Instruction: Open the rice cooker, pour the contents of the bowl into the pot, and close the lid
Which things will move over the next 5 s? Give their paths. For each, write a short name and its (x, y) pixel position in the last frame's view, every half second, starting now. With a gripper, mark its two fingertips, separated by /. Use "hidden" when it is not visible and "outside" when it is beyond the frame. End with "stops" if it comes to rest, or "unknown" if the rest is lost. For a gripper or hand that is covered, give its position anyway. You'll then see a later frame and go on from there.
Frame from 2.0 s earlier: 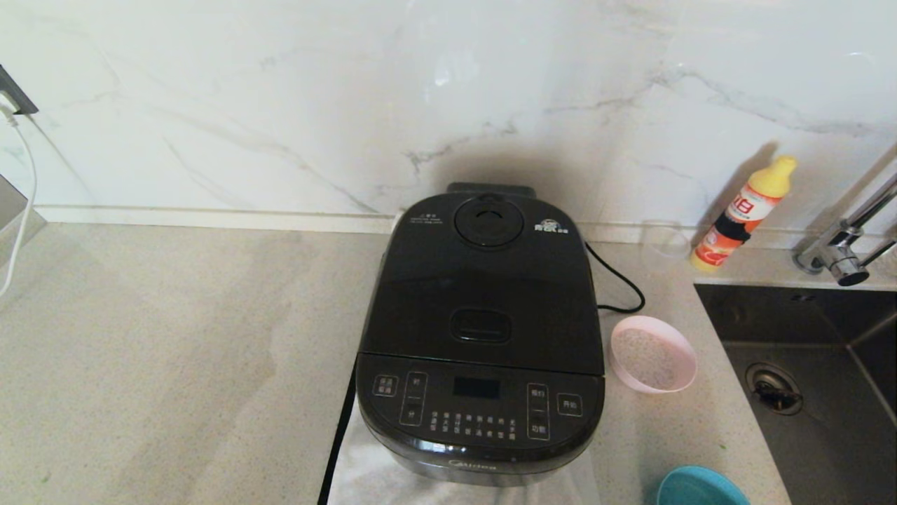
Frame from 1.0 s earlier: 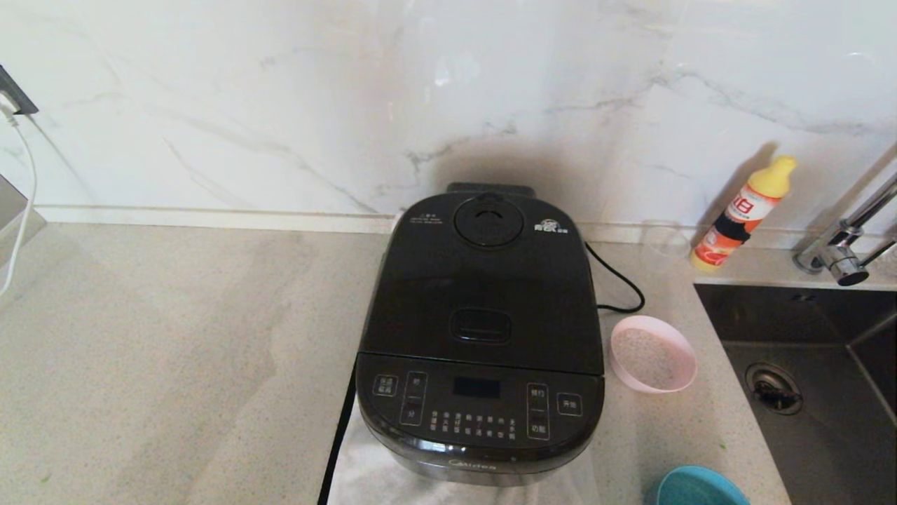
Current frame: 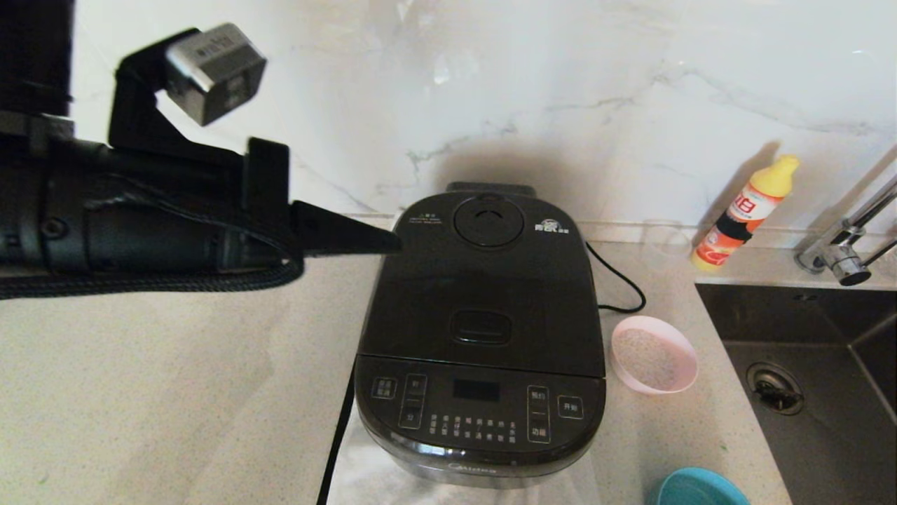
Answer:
black rice cooker lid: (484, 281) (484, 281) (484, 281) (484, 281) (484, 281) (484, 281) (486, 270) (491, 218) (495, 181) (498, 149) (500, 125)
robot's left gripper: (393, 245)/(394, 245) (459, 328)/(460, 328) (458, 346)/(459, 346) (470, 343)/(471, 343) (475, 335)/(476, 335) (464, 336)/(465, 336) (465, 289)/(466, 289) (438, 202)/(439, 202) (338, 30)/(339, 29) (246, 222)/(247, 222) (321, 390)/(322, 390)

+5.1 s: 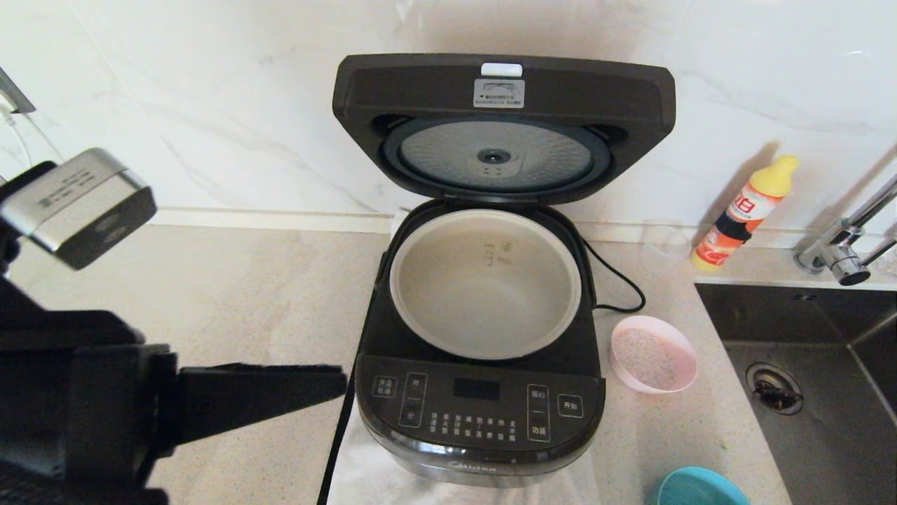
black rice cooker lid: (500, 125) (500, 123) (500, 123) (501, 121) (502, 115) (504, 108) stops
robot's left gripper: (342, 375)/(343, 375) (442, 266)/(443, 266) (459, 216)/(460, 216) (473, 190)/(474, 190) (480, 167)/(481, 166) (480, 155)/(480, 155) (485, 148)/(486, 148) (482, 153)/(483, 152) (439, 190)/(440, 190) (254, 233)/(256, 233) (10, 320)/(11, 319)

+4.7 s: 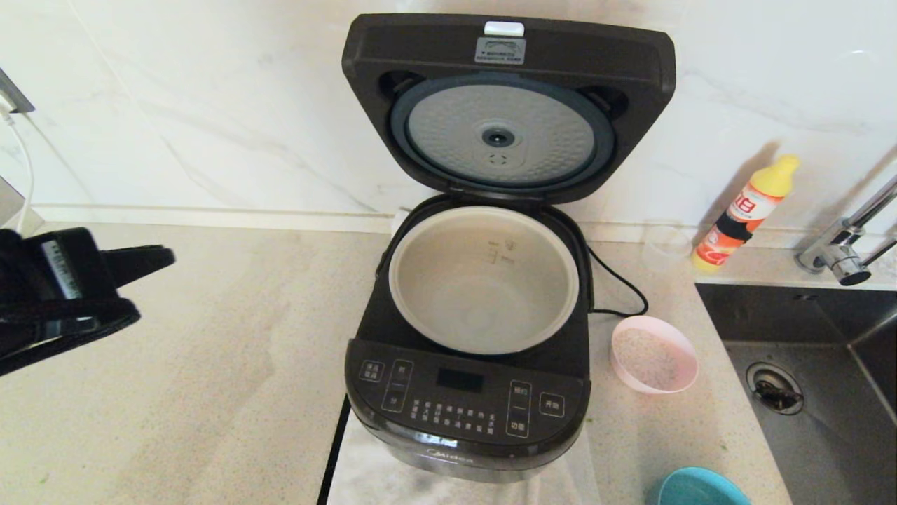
robot's left gripper: (168, 258)/(169, 258) outside outside outside stops
robot's right gripper: outside outside outside outside outside outside outside (746, 370)/(747, 370) (705, 379)/(748, 379) (683, 377)/(745, 381) (666, 374)/(734, 380)

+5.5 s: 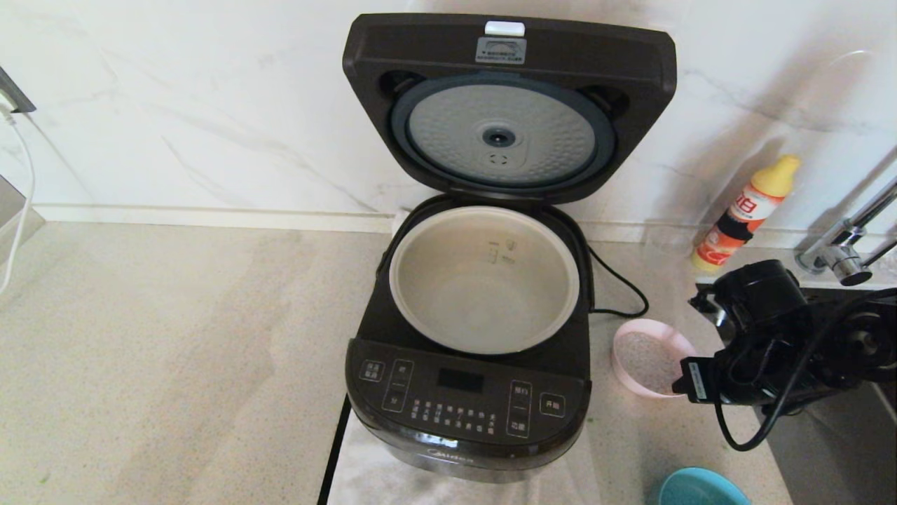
black rice cooker lid: (506, 107) (506, 107) (506, 107) (506, 107) (506, 107) (506, 107) (506, 107) (506, 107) (494, 113) (487, 128) (490, 132)
pink bowl: (655, 359) (654, 388) (653, 380) (660, 362) (664, 340) (664, 308) (640, 278) (616, 247) (571, 237) (544, 239) (542, 239)
robot's right gripper: (676, 381)/(709, 383) (690, 385)/(692, 386) (692, 374)/(693, 375) (704, 353)/(705, 354) (706, 336)/(707, 336) (712, 296)/(713, 296) (701, 251)/(703, 251) (665, 236)/(667, 236) (616, 227)/(617, 227) (579, 231)/(580, 231) (575, 228)/(576, 228)

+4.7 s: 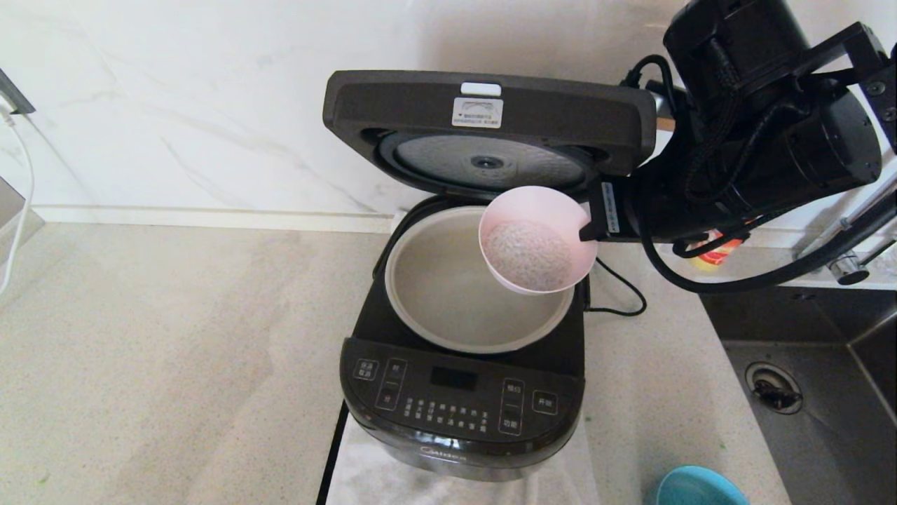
black rice cooker lid: (486, 133) (492, 132) (497, 129) (499, 125) (501, 120) (505, 109) (507, 99) (507, 95) stops
pink bowl: (538, 240) (543, 238) (544, 244) (538, 260) (531, 276) (503, 262) (488, 239) (486, 227) (487, 219) (488, 208) (489, 196)
robot's right gripper: (580, 229)/(581, 229) (580, 223)/(582, 223) (606, 227)/(607, 227) (619, 244)/(620, 245) (596, 258)/(598, 258) (558, 244)/(559, 244) (541, 228)/(542, 228) (540, 215)/(542, 215) (544, 205)/(545, 206) (546, 195)/(547, 195) (536, 185)/(538, 185)

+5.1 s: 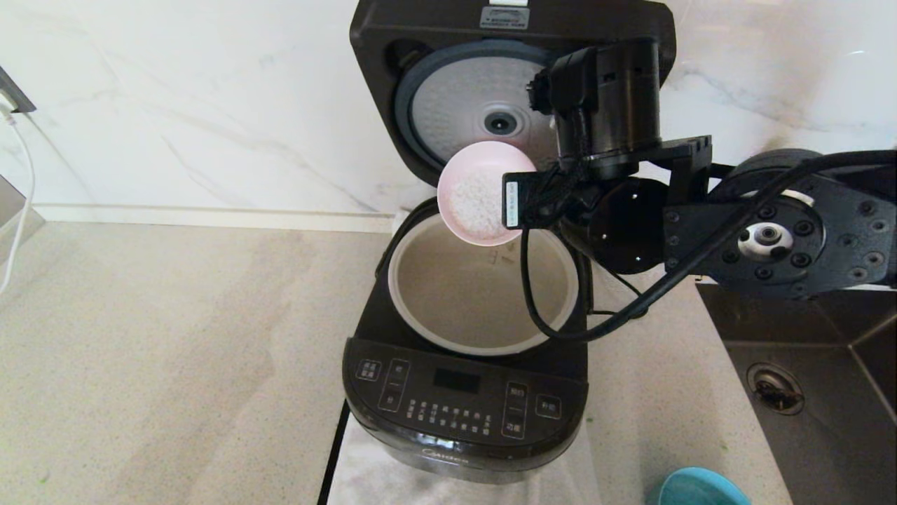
pink bowl: (489, 194) (492, 195) (492, 193) (493, 191) (491, 196) (489, 215) (489, 226) (495, 225) hidden hidden hidden
robot's right gripper: (538, 182)/(539, 182) (536, 177)/(537, 177) (542, 165)/(544, 165) (541, 155)/(542, 155) (533, 163)/(534, 163) (528, 180)/(530, 180) (518, 174)/(520, 174) (526, 173)/(527, 172) (517, 174)/(518, 173) (520, 186)/(521, 185) (522, 194)/(523, 193)

